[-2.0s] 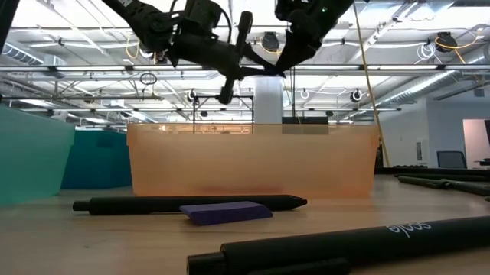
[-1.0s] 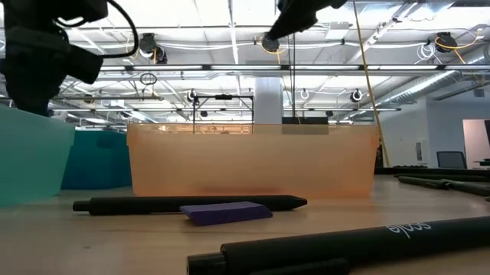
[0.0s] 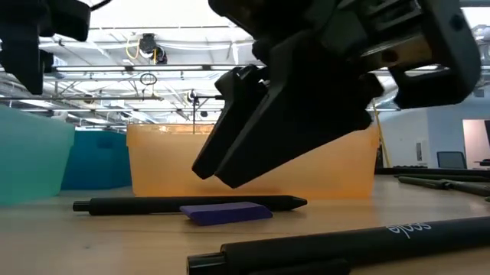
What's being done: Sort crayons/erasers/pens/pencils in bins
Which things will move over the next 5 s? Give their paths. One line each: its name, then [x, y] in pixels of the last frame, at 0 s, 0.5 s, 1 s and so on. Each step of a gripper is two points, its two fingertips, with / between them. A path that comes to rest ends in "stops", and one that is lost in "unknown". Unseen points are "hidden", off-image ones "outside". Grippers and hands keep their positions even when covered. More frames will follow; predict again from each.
purple eraser: [226, 212] [226, 212] [226, 212] [227, 214] [222, 199] hidden hidden hidden hidden hidden hidden
black pen: [191, 205] [191, 205] [191, 205] [191, 205] [178, 201] stops
robot's left gripper: [39, 95]/[35, 75] [24, 87]/[18, 68] [44, 50]/[41, 24] [51, 44]/[47, 16] [56, 41]/[43, 15] [56, 40]/[37, 14] [68, 31]/[52, 3] outside outside outside outside
robot's right gripper: [230, 175]/[209, 171] [246, 79]/[227, 83] [169, 43]/[152, 60] [248, 202]/[217, 191] [230, 186]/[208, 177] [237, 198]/[220, 191] [224, 158]/[220, 157] outside outside outside outside

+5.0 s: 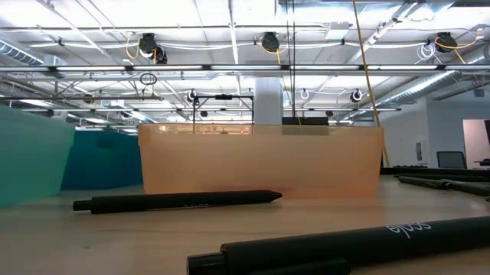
robot's left gripper: outside outside outside outside [40, 144]/[40, 144] [51, 158]/[46, 160] [101, 88]/[104, 74] [141, 62]/[153, 44] [156, 51]/[167, 32] [165, 33]/[171, 12] [150, 16]/outside
robot's right gripper: outside outside outside outside outside [246, 44]/[260, 54] [321, 121]/[329, 121] [337, 165]/[342, 164] [344, 180]/[346, 179] [343, 178]/[343, 178] [294, 112]/[295, 113]

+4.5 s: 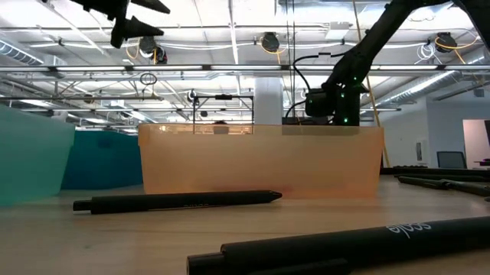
robot's left gripper: [165, 33]/[171, 12] [150, 16]/outside outside outside outside outside outside outside outside outside outside
robot's right gripper: [343, 178]/[343, 178] [294, 112]/[295, 113] [237, 13]/[238, 16] outside outside outside outside/[237, 14] [252, 21]/[257, 35] outside/[268, 16] outside [188, 96]/[195, 110]

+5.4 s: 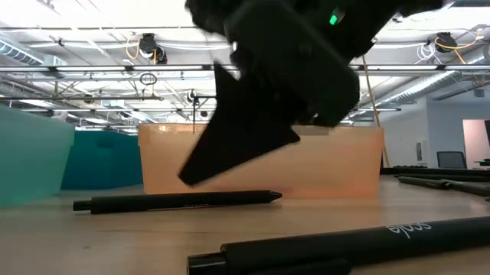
black pen: [178, 201] [190, 203] [202, 206] [246, 92] hidden hidden hidden hidden hidden hidden hidden
robot's right gripper: [187, 165]/[199, 158] [270, 219]/[259, 211] [274, 219]/[270, 216] [265, 121]/[261, 121] outside outside outside outside outside outside/[425, 113] outside/[446, 222]

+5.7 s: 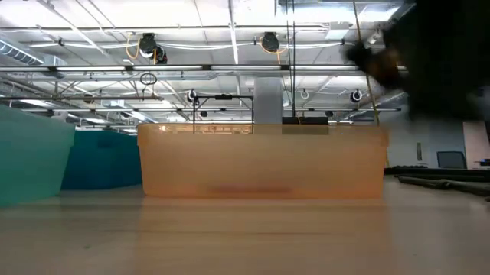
robot's left gripper: outside outside outside outside outside outside outside outside outside outside [15, 50]/outside
robot's right gripper: [420, 97]/[411, 101] outside outside outside outside outside/[327, 13] outside outside outside outside outside

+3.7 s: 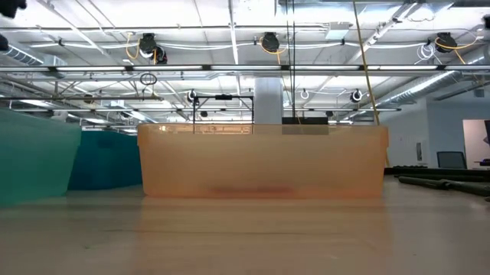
robot's left gripper: outside outside outside [107, 1]/outside outside outside outside outside outside outside outside
robot's right gripper: outside outside outside [420, 44]/[423, 47] outside outside outside outside outside outside outside

